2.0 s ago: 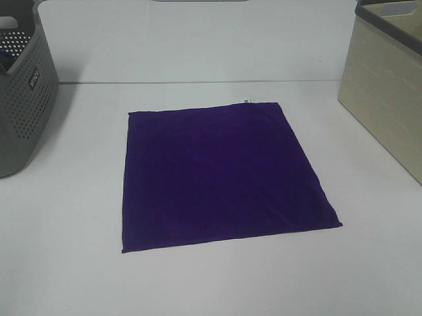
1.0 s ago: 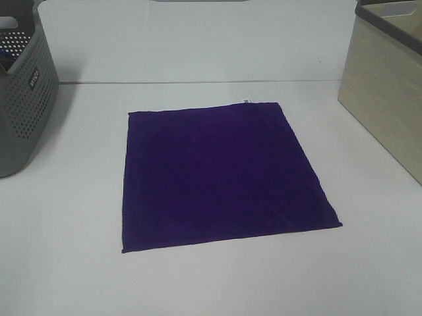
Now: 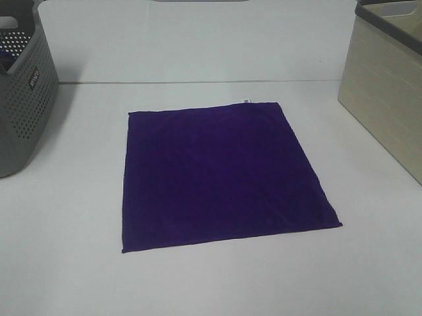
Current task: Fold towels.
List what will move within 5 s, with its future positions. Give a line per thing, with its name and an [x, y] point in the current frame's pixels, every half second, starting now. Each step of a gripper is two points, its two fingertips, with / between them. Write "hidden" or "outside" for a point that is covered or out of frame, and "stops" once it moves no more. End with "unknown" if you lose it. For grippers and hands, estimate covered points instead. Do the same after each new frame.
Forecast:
left gripper: outside outside outside outside outside [97, 164]/[54, 191] [132, 198]/[86, 216] [132, 205]/[84, 217] [128, 210]/[80, 218] stops
right gripper: outside outside outside outside outside [292, 132]/[332, 147] [299, 163]/[333, 183] [304, 177]/[339, 195] [316, 175]/[352, 194] [324, 169]/[358, 192] [320, 167]/[353, 192]

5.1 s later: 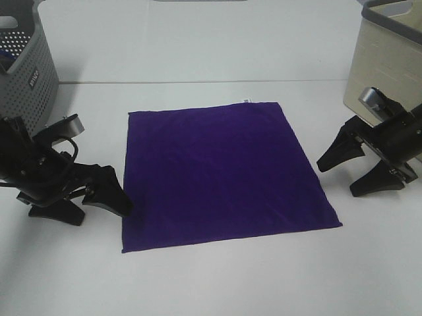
purple towel: [220, 175] [220, 175] [222, 176] [227, 177] [232, 178] [230, 188] [229, 155] [227, 148] [224, 144] [222, 140] [222, 140]
left gripper: [130, 211]/[82, 220] [137, 208]/[91, 220] [153, 207]/[114, 222] [166, 216]/[145, 224] [180, 224]/[175, 226] [150, 221]/[145, 225] [163, 153]/[159, 156] [165, 138]/[152, 138] [164, 132]/[141, 129] [164, 125]/[130, 120] [134, 121]/[98, 123]
right gripper: [320, 167]/[353, 192] [317, 166]/[349, 192] [311, 171]/[338, 193] [305, 187]/[321, 200] [299, 203]/[304, 206] [311, 209]/[316, 212] [304, 141]/[309, 144] [294, 126]/[309, 130] [284, 120]/[310, 125] [273, 114]/[310, 120] [279, 98]/[320, 107]

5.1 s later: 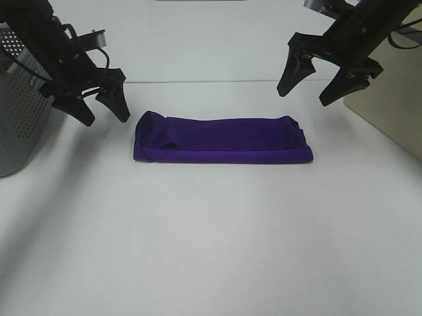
purple towel: [222, 140] [222, 140] [222, 140] [224, 140] [228, 141] [188, 146] [187, 139] [203, 145] stops
left gripper: [125, 120]/[90, 124] [122, 128]/[92, 140] [144, 133]/[114, 149] [161, 138]/[140, 151] [168, 148]/[164, 151] [127, 138]/[122, 141] [165, 112]/[157, 115] [234, 121]/[205, 125] [245, 113]/[205, 120] [224, 113]/[185, 116] [226, 127]/[189, 130]
right gripper: [281, 93]/[323, 103] [282, 98]/[324, 107] [283, 100]/[325, 110] [283, 102]/[325, 113] [282, 104]/[325, 116] [282, 100]/[325, 113] [289, 70]/[334, 84] [303, 26]/[350, 44] [308, 9]/[356, 30] [307, 6]/[355, 28] [306, 6]/[354, 28]

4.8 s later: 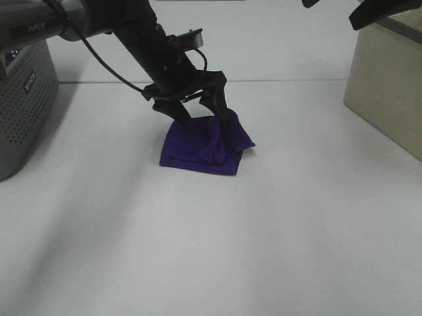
left gripper: [225, 121]/[187, 123] [228, 134]/[192, 138] [246, 128]/[207, 136] [279, 115]/[243, 128] [252, 92]/[214, 102] [210, 67]/[169, 71] [167, 42]/[124, 40] outside outside outside outside
right gripper: [307, 6]/[355, 28] [306, 5]/[354, 28] [306, 5]/[353, 28] [306, 5]/[353, 28] [321, 4]/[368, 22] [340, 2]/[385, 15] [359, 0]/[403, 8] outside outside outside outside

